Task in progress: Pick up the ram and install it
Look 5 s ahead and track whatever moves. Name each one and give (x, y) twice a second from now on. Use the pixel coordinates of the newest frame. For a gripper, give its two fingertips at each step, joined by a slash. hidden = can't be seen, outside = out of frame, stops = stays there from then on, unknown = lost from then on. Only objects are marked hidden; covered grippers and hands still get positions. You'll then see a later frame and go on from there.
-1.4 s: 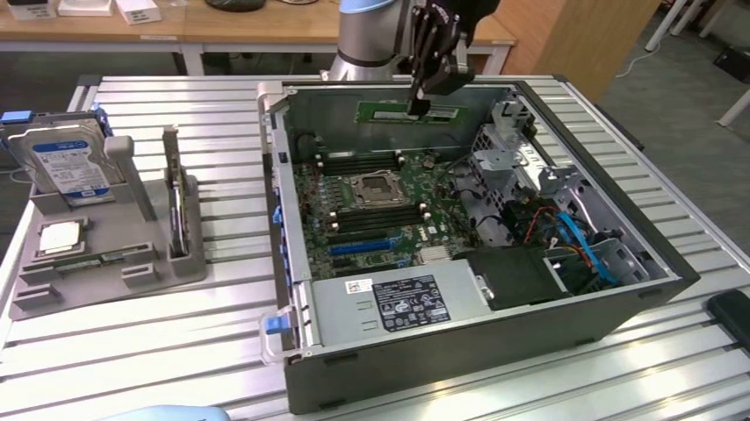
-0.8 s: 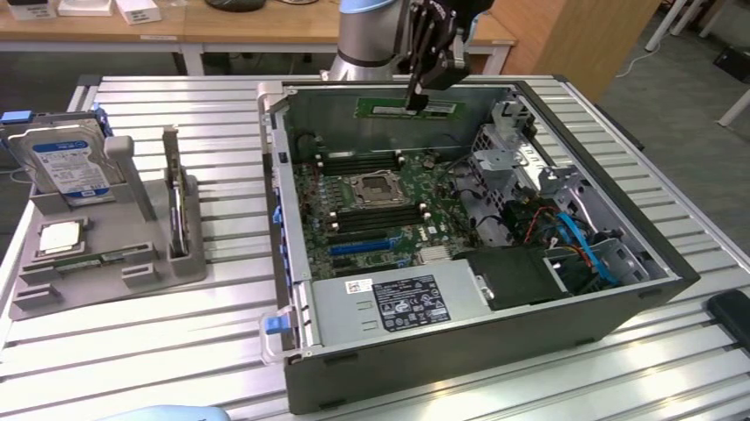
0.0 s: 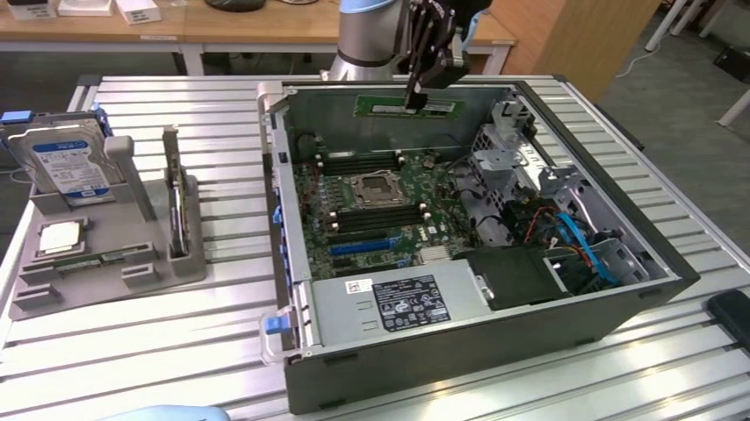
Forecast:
green RAM stick: (409, 108) (411, 109) (414, 109) (416, 110) (418, 112) (416, 114) (414, 116) (412, 120) (410, 123) (408, 127) (407, 130)
gripper: (408, 104)/(408, 105) (408, 104)/(408, 105) (408, 104)/(408, 105) (411, 105)/(412, 106) (416, 107)/(417, 108) (415, 111)/(416, 112) (413, 113)/(413, 115) (410, 116)/(411, 117) (409, 120)/(409, 121) (407, 123)/(407, 124) (405, 126)/(406, 127)

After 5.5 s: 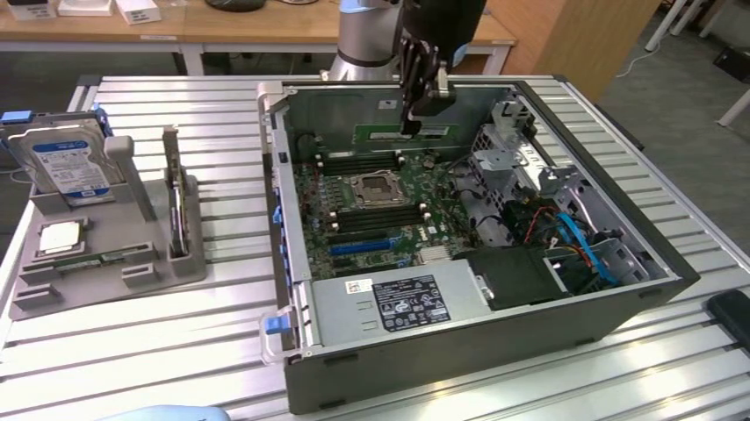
green RAM stick: (405, 134) (403, 138) (402, 141) (402, 143) (401, 144) (400, 148) (399, 153) (398, 158) (397, 163) (396, 169) (395, 171)
gripper: (403, 130)/(404, 131) (402, 134)/(402, 135) (400, 137)/(401, 139) (400, 138)/(401, 139) (400, 138)/(401, 140) (399, 143)/(400, 144) (398, 148)/(399, 150) (397, 154)/(398, 155) (396, 160)/(397, 161) (395, 165)/(396, 166) (395, 170)/(395, 171)

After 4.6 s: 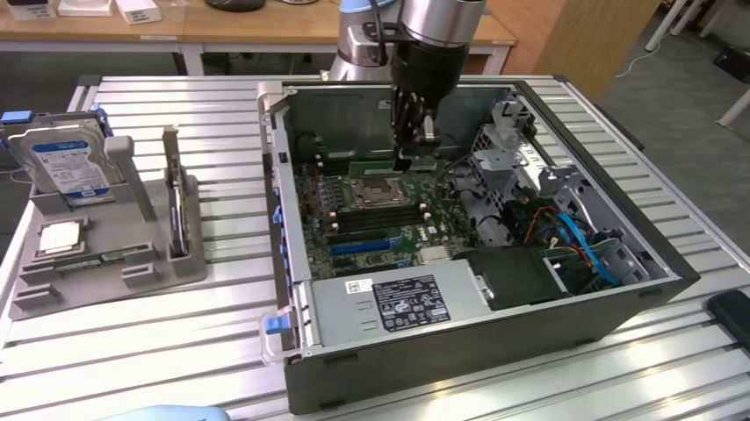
green RAM stick: (396, 170) (395, 171) (394, 173) (393, 174) (392, 176) (391, 180) (390, 182) (389, 185) stops
gripper: (395, 166)/(396, 168) (395, 171)/(395, 172) (394, 171)/(395, 172) (392, 170)/(393, 171) (391, 172)/(392, 173) (390, 175)/(391, 176) (390, 179)/(390, 180) (389, 182)/(390, 183) stops

